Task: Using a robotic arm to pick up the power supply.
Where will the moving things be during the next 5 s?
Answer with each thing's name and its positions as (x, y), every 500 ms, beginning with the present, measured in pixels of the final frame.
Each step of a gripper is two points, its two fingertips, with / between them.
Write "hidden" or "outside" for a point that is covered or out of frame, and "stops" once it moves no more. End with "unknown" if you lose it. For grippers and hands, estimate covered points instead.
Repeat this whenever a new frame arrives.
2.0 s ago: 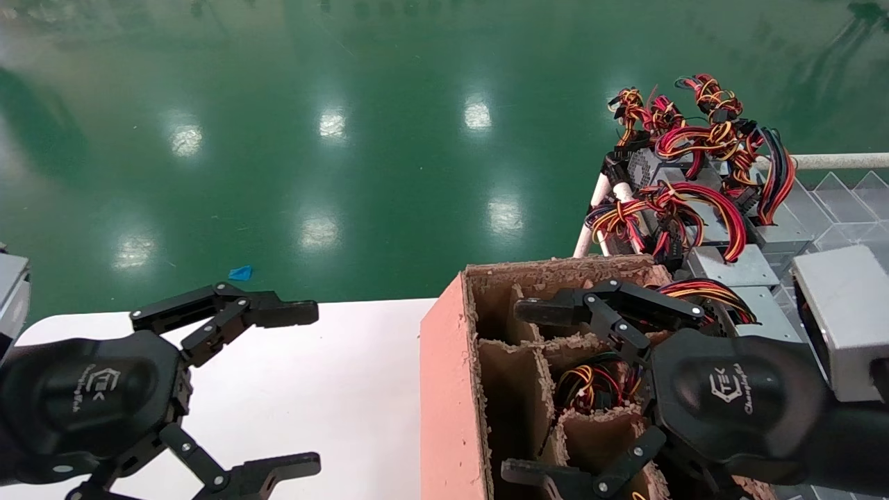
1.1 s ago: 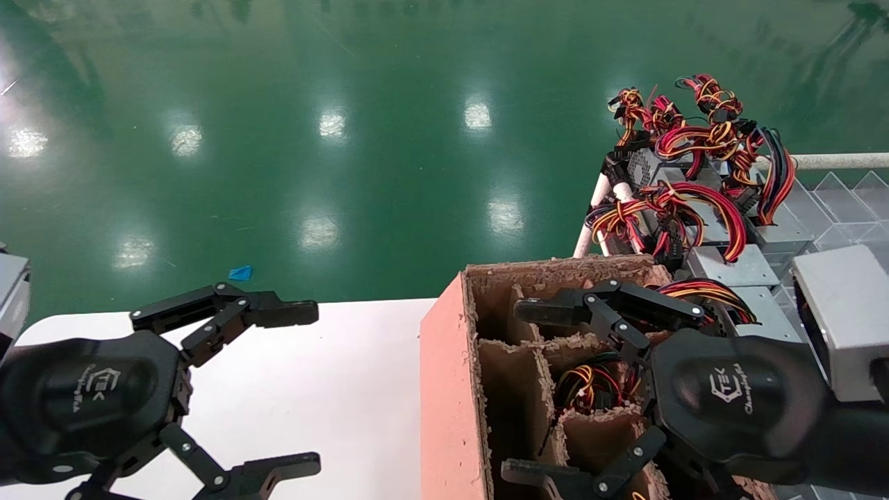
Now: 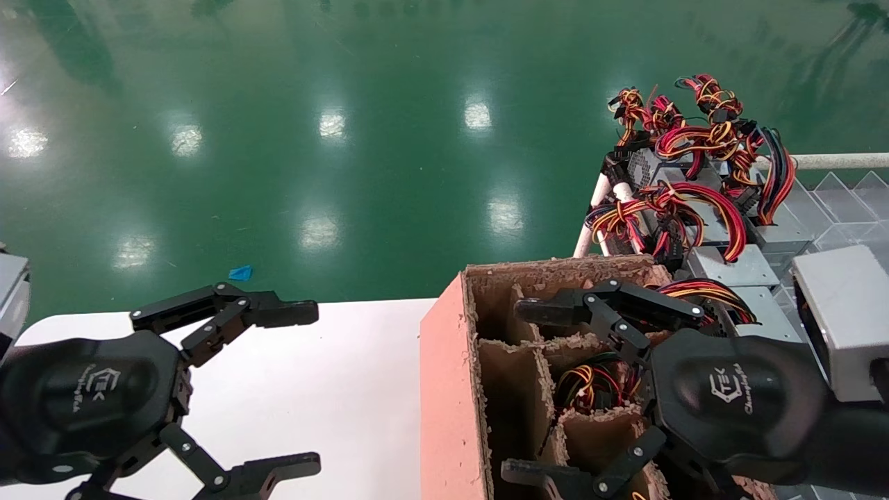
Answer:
grey power supply with coloured cables: hidden hidden hidden hidden hidden hidden (639, 492) (639, 416) (681, 242) (764, 202) (852, 244)
left gripper: (315, 312)/(318, 462) (322, 317)/(325, 453) (335, 337)/(339, 422) (342, 359)/(344, 393) (342, 369)/(343, 382) stops
right gripper: (518, 311)/(503, 471) (593, 360)/(586, 499) (640, 442)/(639, 499) (643, 468)/(647, 499) (637, 471)/(644, 498) (645, 472)/(650, 494) (652, 472)/(656, 489) (664, 443)/(665, 475) outside outside outside

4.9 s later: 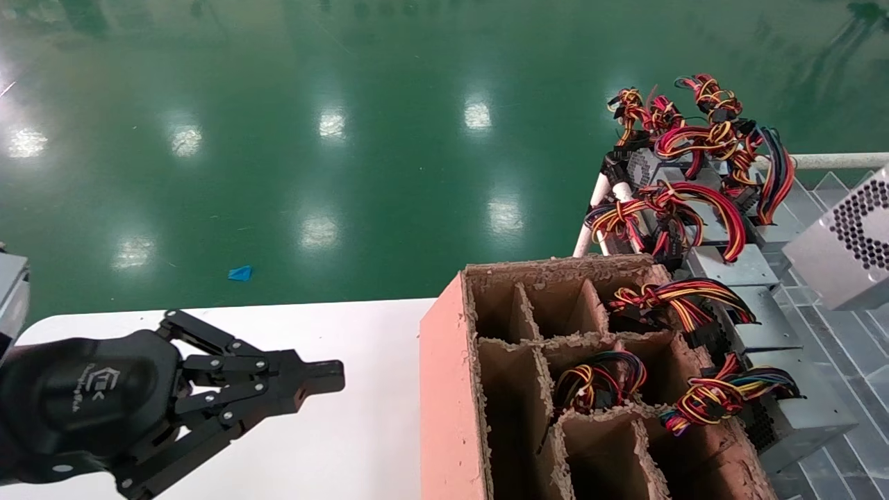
grey power supply with coloured cables: (853, 242) (847, 252) (842, 262) (836, 272) (829, 287) (820, 289) stops
left gripper: (342, 369)/(343, 382) (342, 369)/(344, 382) (343, 369)/(344, 382) (343, 369)/(344, 382) (343, 369)/(344, 382) (343, 369)/(344, 382) (342, 369)/(343, 382) (343, 369)/(344, 382) (341, 364)/(343, 387) (337, 342)/(341, 414) (327, 323)/(331, 442)
right gripper: outside outside outside outside (867, 193)/(875, 209) (832, 219)/(827, 234) (832, 197)/(816, 226) (810, 149)/(777, 210) (740, 149)/(707, 236) (653, 194)/(629, 297) (573, 253)/(556, 379)

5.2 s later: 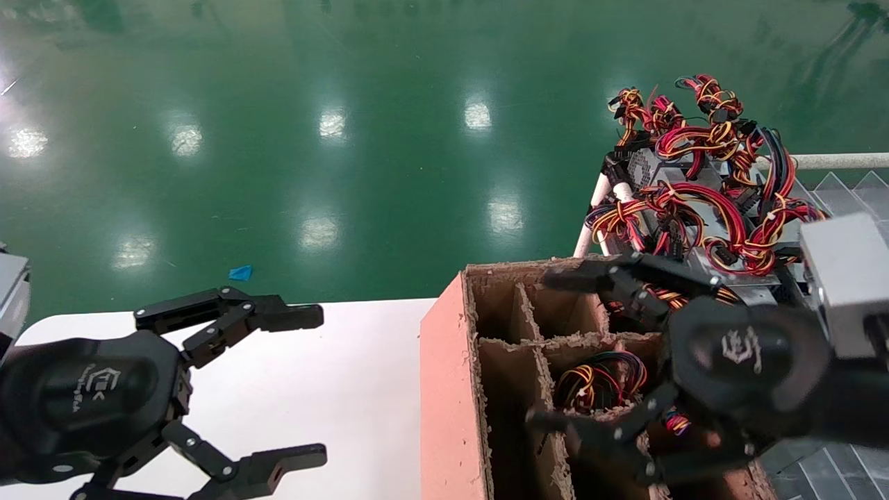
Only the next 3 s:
right gripper: (543, 281)/(528, 418) (507, 318)/(493, 486) (513, 313)/(499, 476) stops

